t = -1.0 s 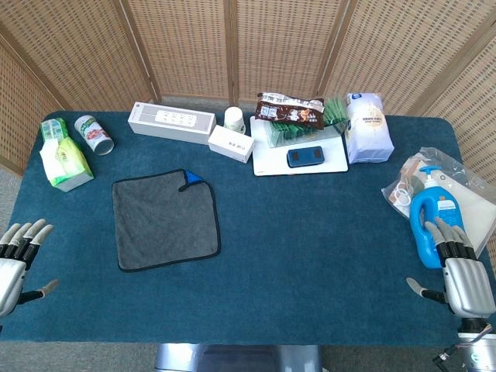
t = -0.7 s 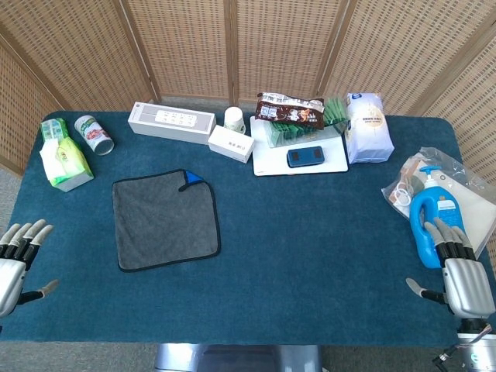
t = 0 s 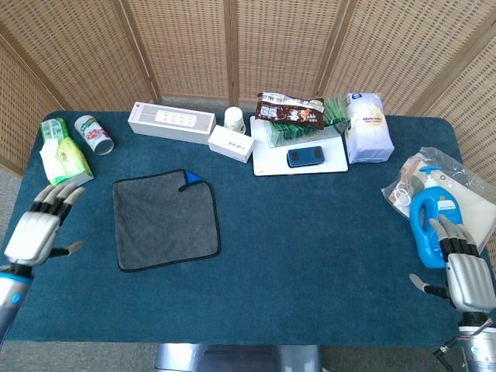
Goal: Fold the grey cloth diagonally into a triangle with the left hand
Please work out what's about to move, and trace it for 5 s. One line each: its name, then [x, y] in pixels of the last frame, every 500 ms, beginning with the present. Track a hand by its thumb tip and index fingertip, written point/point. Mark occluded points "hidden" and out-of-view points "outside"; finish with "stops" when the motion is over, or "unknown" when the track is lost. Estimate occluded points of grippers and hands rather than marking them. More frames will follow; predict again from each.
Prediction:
left robot hand: [82, 243]/[84, 188] [129, 203]/[144, 154] [159, 191]/[180, 149] [174, 194]/[197, 156] [180, 195]/[201, 161] [182, 192]/[198, 164] [182, 188]/[194, 169] [182, 186]/[190, 175] [181, 184]/[188, 177] [181, 185]/[186, 178] [173, 191]/[178, 184]
right robot hand: [410, 274]/[430, 219] [414, 270]/[436, 215] [420, 267]/[444, 212] [425, 264]/[451, 210] [427, 264]/[454, 210] [427, 264]/[453, 210] [425, 265]/[452, 210] [424, 265]/[450, 211] [422, 266]/[448, 212] [422, 267]/[446, 213] [419, 268]/[442, 214]

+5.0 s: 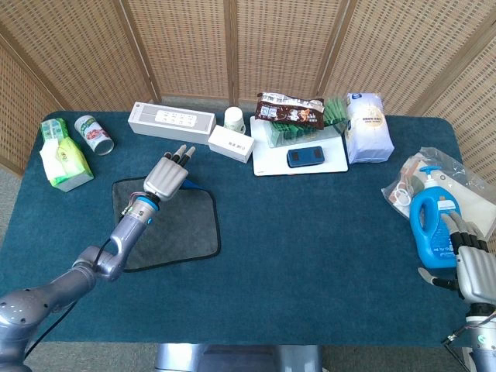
grey cloth with blue underside: [165, 222] [164, 223] [161, 227] [157, 231] [155, 233] [152, 234] [151, 235] [149, 236] stops
left robot hand: [173, 191]/[178, 184] [162, 205]/[167, 198] [144, 224]/[150, 218] [129, 253]/[136, 244] [122, 265]/[130, 256] [113, 268]/[121, 260] [105, 271]/[112, 263] [99, 272]/[105, 263] [101, 270]/[110, 258] [96, 270]/[116, 235] [94, 263]/[118, 218]
right robot hand: [419, 268]/[442, 214] [415, 270]/[437, 215] [413, 270]/[434, 216] [413, 270]/[434, 216] [413, 270]/[433, 216] [412, 270]/[433, 216] [412, 270]/[432, 216] [411, 270]/[432, 216] [410, 271]/[430, 216] stops

